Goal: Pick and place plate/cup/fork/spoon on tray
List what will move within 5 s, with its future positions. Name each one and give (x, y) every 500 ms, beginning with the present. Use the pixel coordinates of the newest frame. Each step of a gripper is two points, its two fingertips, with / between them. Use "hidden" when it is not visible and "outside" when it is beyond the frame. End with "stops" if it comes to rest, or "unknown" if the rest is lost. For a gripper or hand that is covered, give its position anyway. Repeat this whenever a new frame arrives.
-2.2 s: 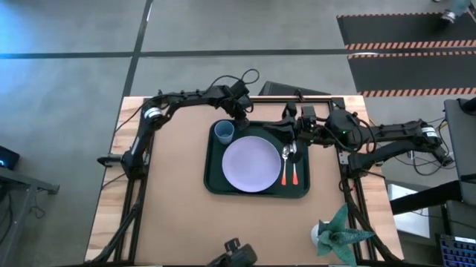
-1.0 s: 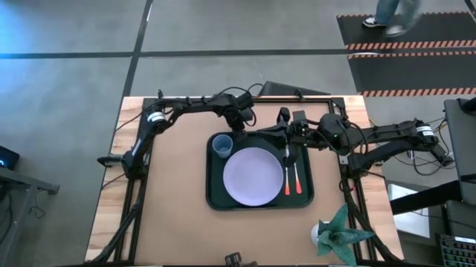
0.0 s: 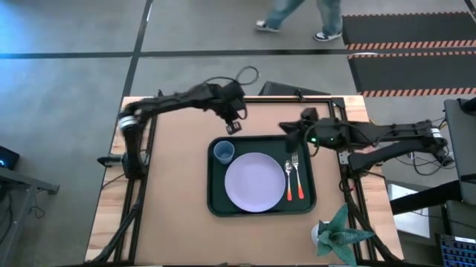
dark green tray: (261, 175) (261, 175) (261, 175) (261, 175) (261, 175) (260, 175) (254, 174) (249, 174) (244, 173) (240, 172) (238, 172)
lavender plate: (255, 182) (255, 182) (255, 182) (255, 182) (255, 182) (254, 182) (248, 182) (243, 181) (238, 180) (234, 179) (232, 179)
blue cup: (224, 152) (224, 152) (224, 152) (224, 152) (224, 152) (223, 152) (218, 151) (213, 150) (207, 149) (203, 148) (200, 148)
orange-handled spoon: (289, 179) (289, 179) (289, 179) (289, 179) (289, 179) (288, 179) (283, 179) (277, 179) (272, 178) (268, 177) (266, 177)
orange-handled fork: (297, 175) (297, 175) (297, 175) (297, 175) (297, 175) (297, 175) (292, 176) (287, 175) (282, 175) (278, 174) (276, 173)
robot's left gripper: (238, 119)/(238, 119) (202, 119)/(202, 119) (184, 131)/(184, 131) (186, 133)/(186, 133) (186, 132)/(186, 132) (186, 134)/(186, 134) (186, 134)/(186, 134) (186, 134)/(186, 134) (186, 134)/(186, 134) (186, 133)/(186, 133) (171, 127)/(171, 127)
robot's right gripper: (279, 121)/(279, 121) (314, 144)/(314, 144) (323, 158)/(323, 158) (320, 167)/(320, 167) (319, 177)/(319, 177) (310, 180)/(310, 180) (303, 182)/(303, 182) (295, 179)/(295, 179) (292, 177)/(293, 177) (287, 173)/(288, 173) (279, 134)/(279, 134)

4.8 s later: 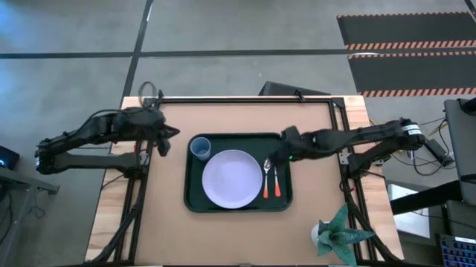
robot's left gripper: (180, 131)/(180, 131) (160, 124)/(160, 124) (154, 119)/(154, 119) (156, 125)/(156, 125) (160, 147)/(160, 147) (163, 152)/(163, 152) (182, 156)/(182, 156) (189, 155)/(189, 155) (184, 164)/(184, 164) (184, 167)/(184, 167) (187, 168)/(187, 168)
robot's right gripper: (277, 152)/(278, 152) (287, 118)/(287, 118) (288, 118)/(288, 117) (305, 120)/(305, 120) (338, 130)/(338, 130) (334, 150)/(334, 150) (319, 151)/(319, 151) (314, 148)/(313, 147) (309, 154)/(309, 154) (303, 159)/(303, 159) (302, 158)/(302, 158)

